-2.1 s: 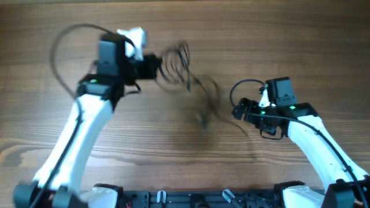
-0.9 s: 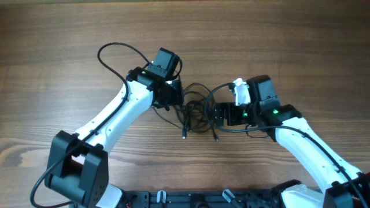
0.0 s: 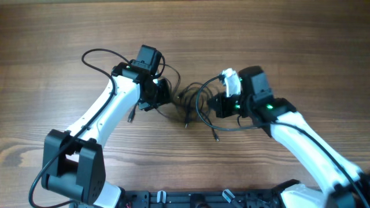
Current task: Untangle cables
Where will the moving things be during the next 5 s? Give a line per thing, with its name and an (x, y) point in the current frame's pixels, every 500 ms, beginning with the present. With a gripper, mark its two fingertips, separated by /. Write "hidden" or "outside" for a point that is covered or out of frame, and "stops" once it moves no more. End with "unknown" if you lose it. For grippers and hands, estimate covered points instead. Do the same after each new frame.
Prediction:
thin black USB cable: (191, 106) (195, 95) (199, 107) (207, 118) (207, 117) (195, 113) (194, 112) (195, 107) stops
long thin black cable: (195, 109) (198, 101) (202, 111) (208, 118) (207, 118) (199, 116) stops
thick black cable: (171, 101) (173, 96) (178, 104) (187, 111) (188, 112) (185, 110) (184, 109) (183, 106) (186, 106) stops
robot's left gripper: (158, 105)/(170, 100) (163, 106)/(177, 101) (171, 107)/(185, 103) (170, 107)/(184, 104) (172, 110)/(187, 106) (180, 118)/(195, 114) (177, 107)/(185, 105) (166, 108)/(167, 108) (182, 99)/(182, 99) (185, 101)/(185, 101) (185, 102)/(185, 102)
robot's right gripper: (209, 102)/(209, 102) (203, 89)/(203, 89) (227, 117)/(227, 118) (223, 104)/(242, 100) (226, 117)/(226, 116) (200, 107)/(200, 107) (192, 109)/(192, 109) (225, 105)/(226, 105) (216, 102)/(229, 105) (201, 107)/(210, 112) (205, 93)/(211, 99)

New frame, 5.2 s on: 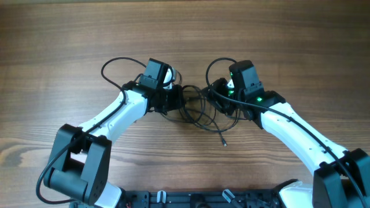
thin black USB cable: (195, 109) (195, 109) (200, 107) (263, 91) (343, 79) (310, 84) (302, 84) stops
long thin black cable: (198, 114) (198, 114) (189, 113) (185, 113) (183, 113) (185, 114) (189, 114) (193, 113) stops
thick black cable: (187, 107) (187, 107) (179, 104) (176, 104) (177, 105) (183, 107) (190, 108) (197, 109) stops
robot's left gripper: (185, 102)/(185, 102) (185, 103)/(185, 103) (140, 109)/(140, 109) (130, 109)/(130, 109) (130, 109)/(130, 109) (141, 105)/(141, 105) (154, 99)/(154, 99) (160, 102)/(169, 99) (157, 107)/(166, 104) stops
robot's right gripper: (202, 91)/(208, 98) (201, 96)/(201, 97) (239, 97)/(239, 97) (312, 47)/(312, 47) outside (360, 56)/(368, 65) (327, 47)/(341, 64) (236, 67)/(261, 71) (194, 110)/(213, 110) (188, 110)/(202, 111) (184, 113)/(196, 114)

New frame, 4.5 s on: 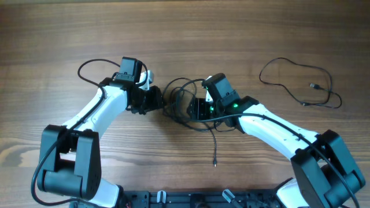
long thin black cable: (193, 113) (193, 113) (193, 113) (193, 113) (193, 113) (193, 113) (192, 112) (199, 102) (247, 72) (259, 49) (296, 65)
thick black cable: (197, 109) (197, 109) (197, 109) (195, 109) (195, 109) (193, 107) (189, 106) (172, 98) (159, 83) (158, 95) (155, 106)
robot's left gripper: (157, 107)/(166, 104) (157, 107)/(166, 104) (154, 112)/(168, 108) (153, 103)/(163, 96) (161, 111)/(171, 112) (154, 107)/(156, 107) (155, 101)/(155, 101) (113, 110)/(113, 110) (107, 118)/(107, 118) stops
robot's right gripper: (188, 110)/(202, 111) (184, 113)/(196, 114) (189, 112)/(190, 112) (191, 113)/(192, 113) (191, 113)/(192, 113) (191, 113)/(192, 113) (191, 113)/(192, 113) (233, 105)/(233, 105) (296, 12)/(296, 12) outside outside

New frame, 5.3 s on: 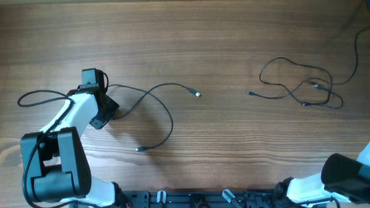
long thin black cable: (318, 75) (310, 84) (310, 81) stops
thick black cable: (153, 112) (153, 112) (162, 105) (179, 105) (180, 105) (184, 100) (200, 77) (286, 57) (339, 52) (340, 56) (337, 59)
robot's left gripper: (108, 118)/(108, 118) (108, 118)/(108, 118) (135, 103)/(135, 103) (154, 107)/(168, 103) (111, 117)/(122, 104) (111, 118)/(123, 105) (111, 118)/(123, 105) (111, 119)/(123, 106) (111, 119)/(123, 106) (122, 110)/(135, 99) (138, 116)/(160, 115)
robot's right gripper: outside (352, 50)/(356, 54) (310, 39)/(330, 57) (238, 61)/(262, 65) (173, 102)/(191, 100) (182, 102)/(183, 103) (192, 100)/(192, 100) (355, 3)/(355, 3) (357, 35)/(359, 37) (320, 48)/(336, 65) (232, 71)/(256, 72)

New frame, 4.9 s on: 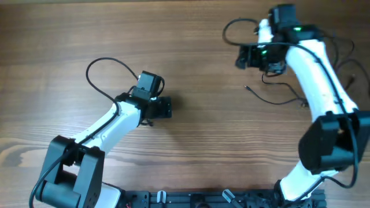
thick black cable: (338, 59) (331, 60) stops
robot's left gripper: (146, 108)/(169, 107) (123, 136)/(149, 129) (121, 130)/(146, 122) stops
robot's right gripper: (238, 64)/(262, 67) (233, 105)/(257, 107) (246, 108)/(274, 108) (243, 113)/(269, 114) (247, 108)/(274, 109) (264, 104)/(297, 100) (269, 103)/(302, 98) (262, 108)/(293, 104) stops

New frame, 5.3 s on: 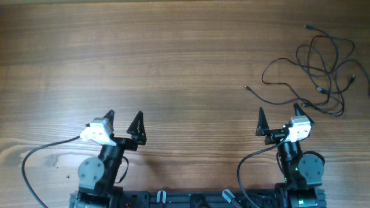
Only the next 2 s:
robot's left gripper: (113, 111)/(140, 112) (107, 103)/(140, 110) (111, 108)/(142, 115) stops

